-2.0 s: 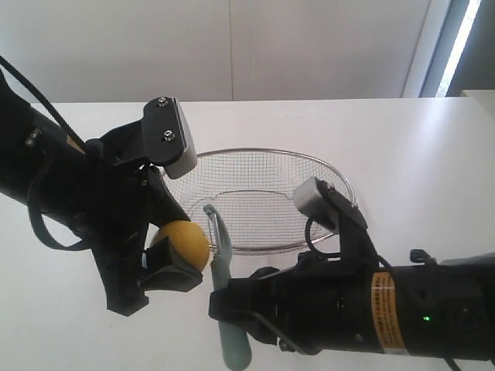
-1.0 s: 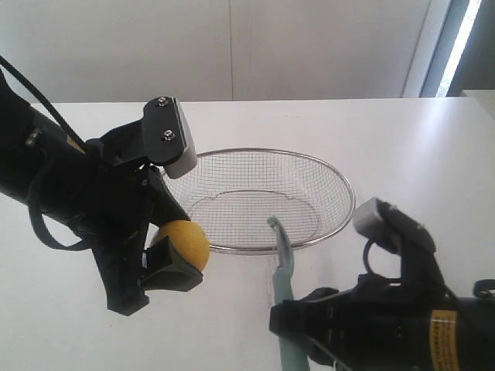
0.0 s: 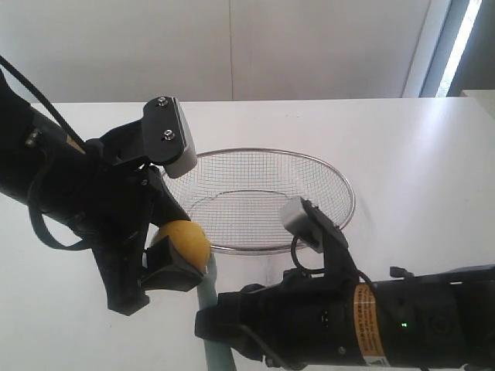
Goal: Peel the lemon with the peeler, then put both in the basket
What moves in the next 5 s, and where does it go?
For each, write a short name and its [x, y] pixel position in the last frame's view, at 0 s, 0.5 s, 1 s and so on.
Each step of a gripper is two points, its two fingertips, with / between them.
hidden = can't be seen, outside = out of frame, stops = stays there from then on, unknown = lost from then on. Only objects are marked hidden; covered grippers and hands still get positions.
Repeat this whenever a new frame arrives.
teal peeler: [211, 313] [233, 294] [290, 233] [300, 264] [298, 318] [237, 324] [207, 324] [217, 307] [235, 288] [253, 273] [283, 226]
robot's right gripper: [195, 323]/[213, 327] [216, 309]/[235, 313] [264, 255]/[282, 258] [349, 256]/[368, 260] [303, 342]/[323, 344] [222, 339]/[241, 341] [190, 344]/[208, 346] [202, 322]/[221, 324] [223, 296]/[241, 297] [247, 281]/[265, 282] [269, 240]/[287, 241]

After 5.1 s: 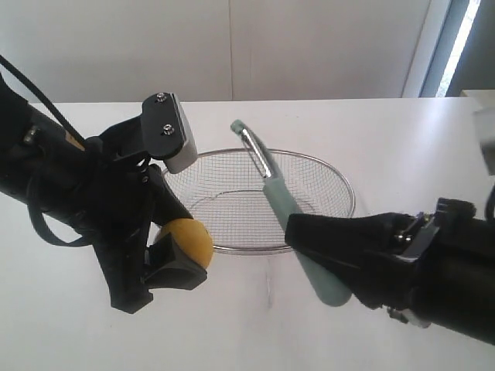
yellow lemon: [184, 246] [180, 258] [108, 206] [81, 178] [82, 178] [83, 178] [84, 178] [85, 179] [85, 179] [85, 179] [82, 184]
teal peeler: [290, 215] [308, 204] [323, 192] [383, 151] [334, 163] [312, 173] [289, 184] [280, 197] [265, 211] [256, 216] [256, 216]
robot's left gripper: [184, 228]/[203, 282] [182, 238]/[198, 294] [112, 185]/[135, 244] [77, 151]/[108, 210] [77, 152]/[109, 210] [77, 151]/[109, 209] [77, 151]/[109, 209] [80, 152]/[112, 210] [80, 152]/[112, 210] [80, 152]/[112, 210] [78, 157]/[110, 215]
robot's right gripper: [284, 228]/[301, 229] [308, 225]/[327, 217] [321, 215]/[341, 205] [365, 168]/[390, 162] [328, 176]/[347, 163] [308, 184]/[323, 173] [277, 183]/[290, 172] [279, 206]/[290, 194] [282, 217]/[299, 199] [335, 227]/[354, 205] [326, 227]/[347, 207]

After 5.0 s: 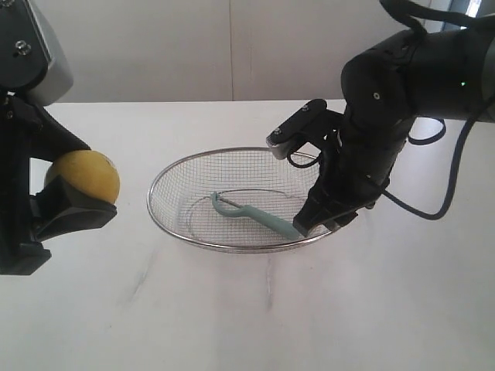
yellow lemon: [82, 184] [99, 182] [158, 160] [180, 176] [202, 192] [208, 207] [226, 214] [235, 214] stops
robot's left gripper: [78, 157]/[110, 215] [92, 156]/[126, 211] [145, 146]/[185, 183] [198, 141]/[236, 169] [202, 186]/[234, 214] [200, 194]/[230, 225] [194, 191]/[228, 224] [160, 183]/[163, 187] [107, 181]/[109, 183] outside outside
robot's right gripper: [326, 227]/[347, 207] [330, 224]/[344, 212] [342, 196]/[346, 192] [387, 175]/[392, 172] [413, 171]/[418, 168] [413, 171]/[419, 168] [413, 171]/[419, 168] [409, 168]/[414, 165] [408, 169]/[413, 166] [400, 170]/[405, 167] [386, 162]/[391, 159]

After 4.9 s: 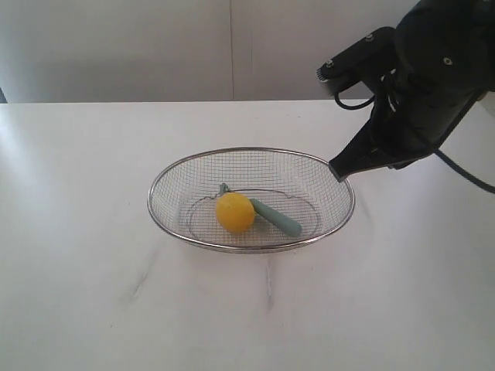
robot's right gripper: [387, 163]/[392, 160] [384, 162]/[389, 159] [384, 163]/[389, 160] [382, 163]/[387, 160] [381, 163]/[386, 161] [381, 163]/[385, 160] [380, 163]/[385, 161] [372, 166]/[377, 164] stops

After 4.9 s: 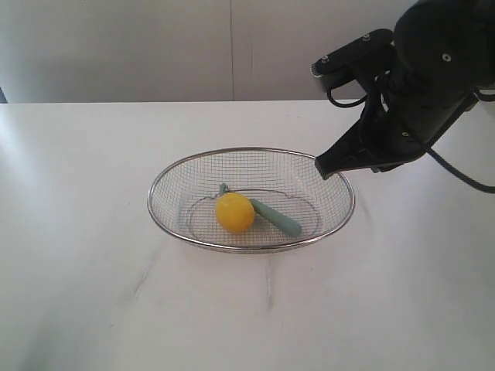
robot's right gripper: [372, 166]/[377, 164] [372, 166]/[377, 164] [372, 166]/[377, 164] [379, 140]/[385, 138] outside outside outside outside outside outside outside

